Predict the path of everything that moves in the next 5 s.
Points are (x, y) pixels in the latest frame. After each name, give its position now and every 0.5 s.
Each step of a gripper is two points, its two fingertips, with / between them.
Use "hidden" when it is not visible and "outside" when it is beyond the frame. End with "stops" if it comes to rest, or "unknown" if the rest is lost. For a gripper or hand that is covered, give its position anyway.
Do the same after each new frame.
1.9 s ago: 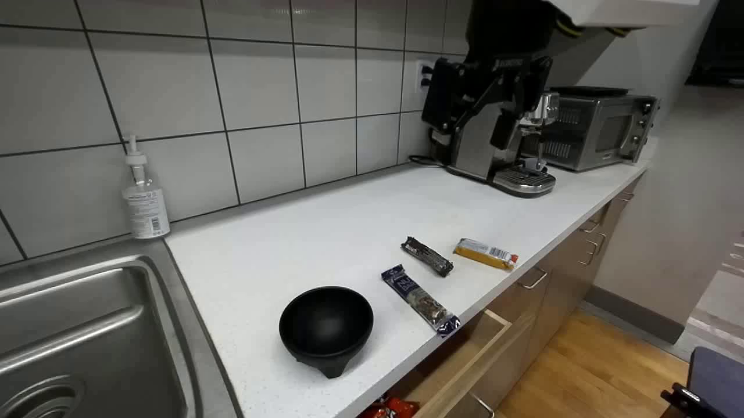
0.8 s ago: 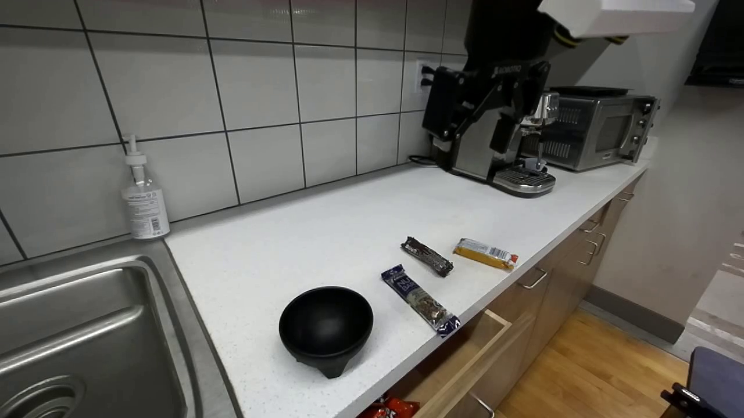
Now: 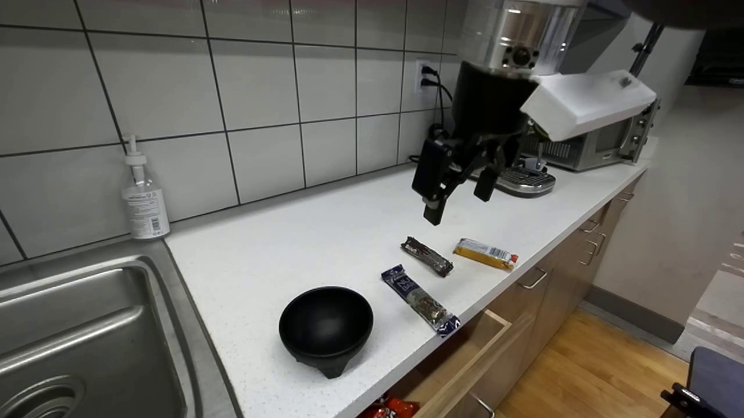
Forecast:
gripper: (477, 197)/(434, 220) (478, 215)/(436, 241) (488, 246)/(448, 277) (501, 273)/(463, 310) (502, 296)/(461, 337) (498, 318)/(456, 359) (478, 316)/(437, 352) (463, 332)/(424, 368) (456, 354)/(415, 395) (452, 370)/(409, 412) (443, 373)/(400, 415)

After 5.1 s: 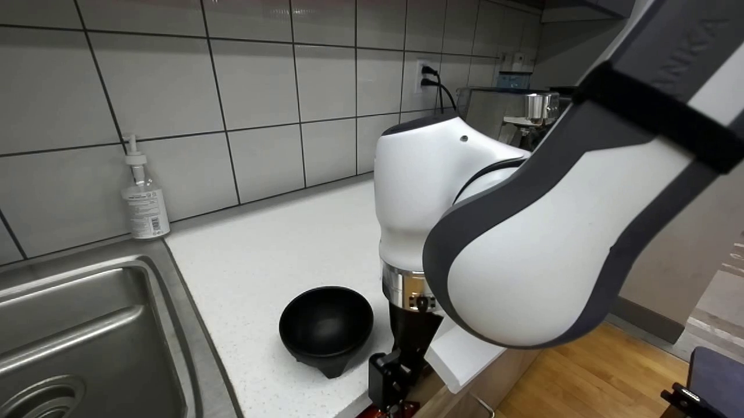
wooden drawer: (439, 381) (439, 381) (439, 381) (439, 381) (439, 381) (439, 381) (440, 381) (443, 382) (457, 385) (475, 389) (492, 391)
gripper: (443, 373)/(400, 415) (438, 375)/(396, 417) (436, 394)/outside (434, 391)/outside (433, 385)/outside (435, 389)/outside (442, 397)/outside (450, 405)/outside outside outside outside

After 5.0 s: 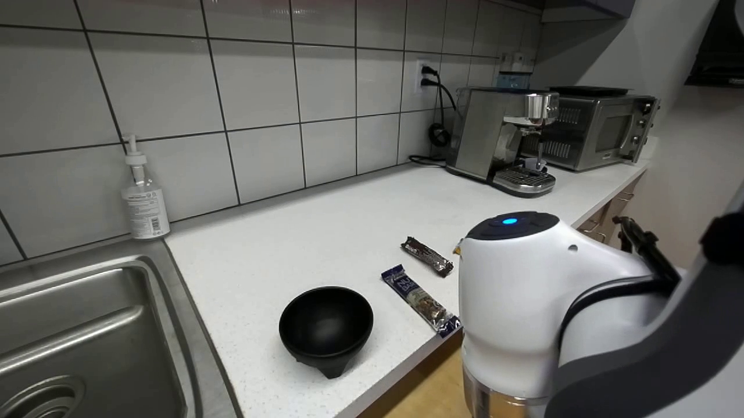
gripper: outside outside outside outside outside (506, 384)/outside (500, 343)/(457, 382) (482, 309)/(438, 339) (457, 290)/(416, 316) (433, 287)/(396, 312) (428, 289)/(391, 310)

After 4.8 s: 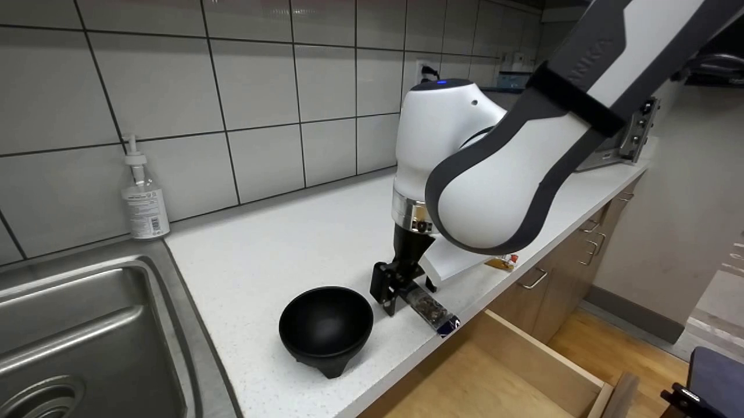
blue-wrapped nut bar: (420, 300) (420, 300) (420, 300) (420, 299) (419, 296) (423, 301) (454, 343) (478, 382) (484, 411) (479, 417) hidden
gripper: (428, 289)/(391, 311) (430, 287)/(394, 307) (432, 286)/(396, 305) (425, 288)/(401, 301) (417, 287)/(405, 293) (416, 288)/(404, 294) (442, 322)/(429, 330) (475, 372)/(460, 384) (482, 407)/(464, 417) outside outside

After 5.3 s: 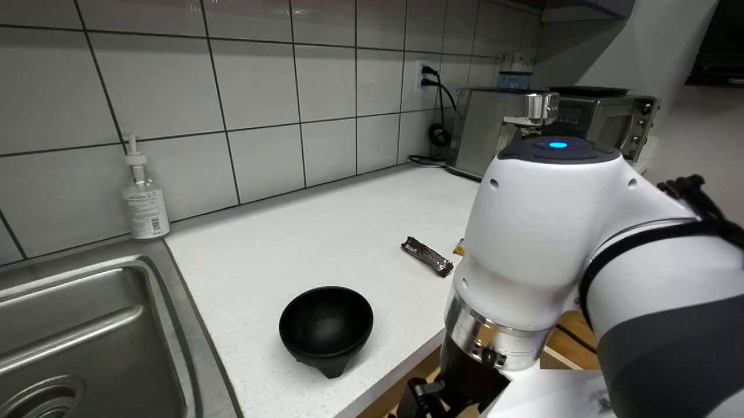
gripper: (479, 415)/outside (478, 381)/(419, 402) (480, 338)/(423, 351) (478, 314)/(423, 324) (470, 281)/(421, 293) (467, 265)/(425, 282) (467, 263)/(431, 285) (471, 253)/(439, 275) (462, 249)/(431, 266) (446, 248)/(415, 262) (437, 251)/(411, 262)

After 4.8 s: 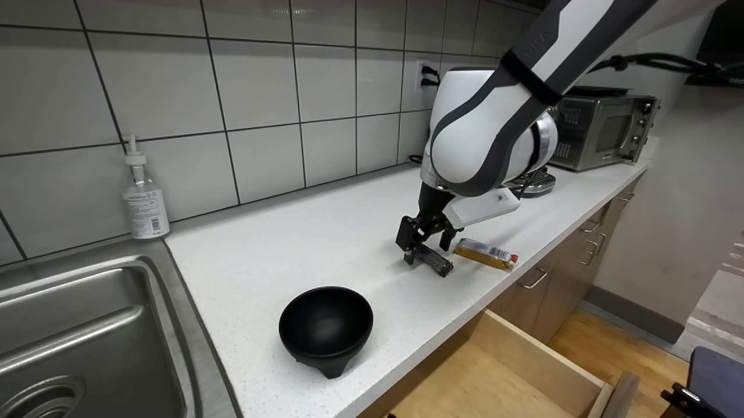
dark brown snack bar: (427, 257) (424, 256) (422, 255) (427, 261) (439, 277) (457, 303) (477, 331) (496, 359) (509, 380) (502, 398) (494, 408)
gripper: (442, 248)/(411, 262) (429, 252)/(413, 258) (422, 252)/(417, 254) (425, 256)/(420, 258) (437, 272)/(432, 274) (450, 292)/(445, 295) (470, 316)/(464, 319) (491, 351)/(483, 354) (506, 371)/(497, 373) (524, 377)/(501, 383) (528, 338)/(475, 352)

